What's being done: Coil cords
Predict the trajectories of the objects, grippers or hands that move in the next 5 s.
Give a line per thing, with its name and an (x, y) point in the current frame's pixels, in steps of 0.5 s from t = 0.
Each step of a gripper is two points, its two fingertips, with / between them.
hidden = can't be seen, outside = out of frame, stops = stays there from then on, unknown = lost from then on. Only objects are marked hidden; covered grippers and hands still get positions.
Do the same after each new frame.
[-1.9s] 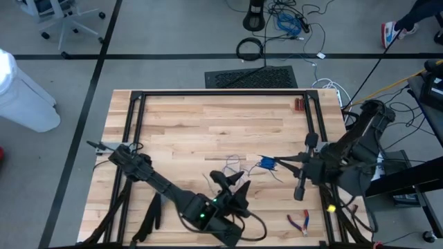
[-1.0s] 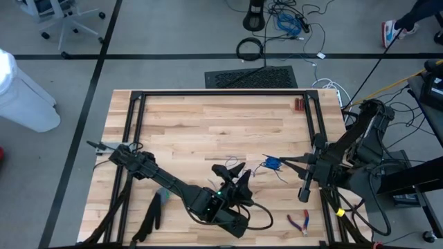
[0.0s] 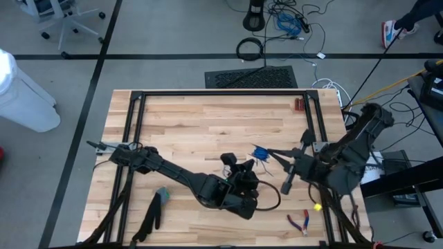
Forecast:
blue cord on winder: (260, 154) (246, 149) (244, 155) (246, 163) (247, 171) (248, 176) (250, 178) (255, 181) (262, 181) (267, 181) (270, 174)
robot's left gripper: (253, 160)/(253, 160) (258, 168)/(258, 168) (248, 174)/(249, 174) (236, 175)/(236, 175) (244, 179)/(244, 179) (250, 179)/(250, 179) (257, 180)/(257, 180) (251, 174)/(251, 174) (243, 185)/(243, 186) (242, 189)/(243, 196) (237, 180)/(240, 186)
robot's right gripper: (267, 150)/(267, 150) (252, 143)/(252, 143) (247, 152)/(247, 152) (250, 160)/(250, 160) (251, 167)/(251, 167) (251, 171)/(251, 171) (252, 171)/(252, 171) (257, 176)/(257, 176) (265, 177)/(265, 177) (272, 176)/(272, 176) (277, 165)/(277, 165)

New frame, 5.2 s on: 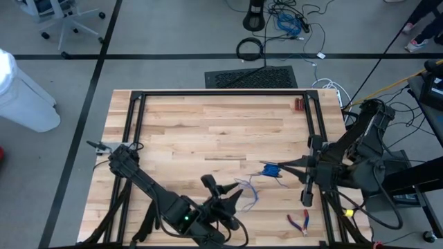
blue cord on winder: (271, 170) (271, 170) (271, 170) (271, 170) (271, 170) (270, 168) (268, 161) (266, 154) (267, 157) (268, 159) (272, 173)
robot's left gripper: (239, 182)/(242, 189) (246, 181)/(251, 189) (243, 188)/(249, 200) (246, 189)/(251, 201) (247, 187)/(252, 196) (248, 188)/(248, 189) (253, 168)/(253, 168) (261, 165)/(261, 165) (265, 163)/(265, 163) (252, 164)/(255, 169) (237, 157)/(240, 160)
robot's right gripper: (277, 165)/(277, 165) (278, 165)/(278, 165) (278, 165)/(278, 165) (277, 165)/(277, 165) (278, 165)/(278, 165) (278, 165)/(278, 165) (277, 165)/(277, 165) (272, 150)/(272, 150) (269, 148)/(269, 148) (274, 155)/(274, 155) (279, 170)/(279, 170)

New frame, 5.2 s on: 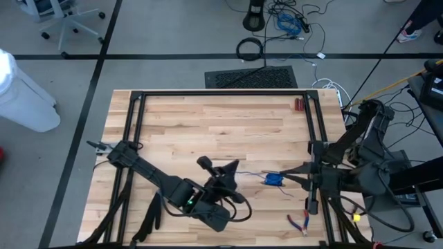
blue cord on winder: (273, 179) (269, 183) (265, 187) (262, 189) (262, 191) (263, 192) (256, 193) (246, 194) stops
robot's left gripper: (238, 159)/(238, 159) (243, 175)/(246, 184) (242, 189)/(247, 202) (248, 190)/(253, 203) (255, 193)/(258, 204) (258, 194)/(258, 194) (252, 195)/(252, 195) (239, 201)/(239, 201) (239, 199)/(239, 199) (238, 198)/(238, 198) (238, 195)/(238, 196)
robot's right gripper: (279, 173)/(279, 173) (280, 173)/(280, 173) (273, 178)/(273, 178) (266, 183)/(266, 183) (266, 185)/(266, 185) (266, 188)/(266, 188) (267, 189)/(267, 186) (260, 191)/(260, 183) (253, 193)/(252, 184) (251, 192)/(249, 184) (248, 187)/(248, 187)

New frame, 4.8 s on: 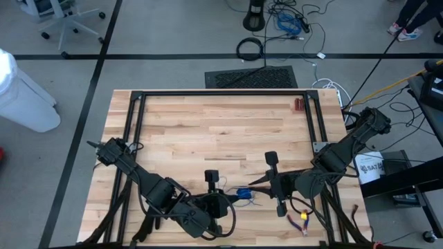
blue cord on winder: (244, 193) (244, 193) (248, 188) (263, 172) (275, 165) (280, 166) stops
robot's left gripper: (238, 197)/(238, 197) (238, 196)/(238, 197) (236, 197)/(237, 205) (234, 193)/(236, 202) (254, 193)/(255, 201) (256, 191)/(259, 198) (248, 200)/(252, 206) (250, 190)/(257, 200) (253, 188)/(261, 198) (256, 185)/(264, 195) (260, 189)/(260, 189)
robot's right gripper: (249, 187)/(248, 185) (248, 187)/(248, 187) (252, 184)/(252, 184) (273, 167)/(273, 167) (283, 162)/(283, 162) (288, 162)/(288, 162) stops

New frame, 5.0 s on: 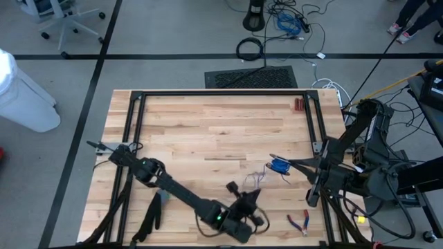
blue cord on winder: (280, 165) (287, 166) (293, 163) (288, 142) (288, 141) (289, 138) (289, 138) (288, 139) (287, 142) stops
robot's left gripper: (260, 189)/(260, 189) (231, 188)/(231, 188) (216, 221)/(216, 221) outside outside outside (211, 220)/(212, 221) (243, 180)/(246, 187) (235, 177)/(239, 188) (233, 185)/(236, 196) (232, 180)/(236, 196)
robot's right gripper: (288, 161)/(288, 161) (301, 163)/(301, 163) (301, 162)/(301, 162) (296, 141)/(296, 141) (296, 140)/(296, 140) (297, 137)/(297, 137) (297, 137)/(297, 137) (296, 139)/(296, 139) (296, 140)/(296, 140) stops

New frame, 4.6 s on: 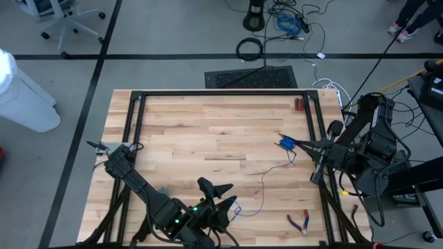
blue cord on winder: (287, 143) (287, 143) (287, 143) (287, 143) (287, 143) (287, 143) (287, 143) (287, 143) (285, 143) (280, 142) (273, 141)
robot's left gripper: (233, 185)/(236, 196) (232, 180)/(236, 197) (224, 198)/(225, 215) (249, 181)/(256, 199) (262, 166)/(271, 182) (271, 165)/(280, 182) (273, 165)/(278, 172) (274, 169)/(274, 169) (282, 175)/(283, 175) (290, 178)/(290, 178) (287, 179)/(287, 179)
robot's right gripper: (295, 142)/(295, 142) (295, 142)/(295, 142) (295, 142)/(295, 142) (295, 142)/(295, 142) (295, 142)/(295, 142) (295, 142)/(295, 142) (295, 142)/(295, 142) (295, 142)/(295, 142) (294, 142)/(294, 142) (287, 141)/(287, 141) (281, 140)/(281, 140)

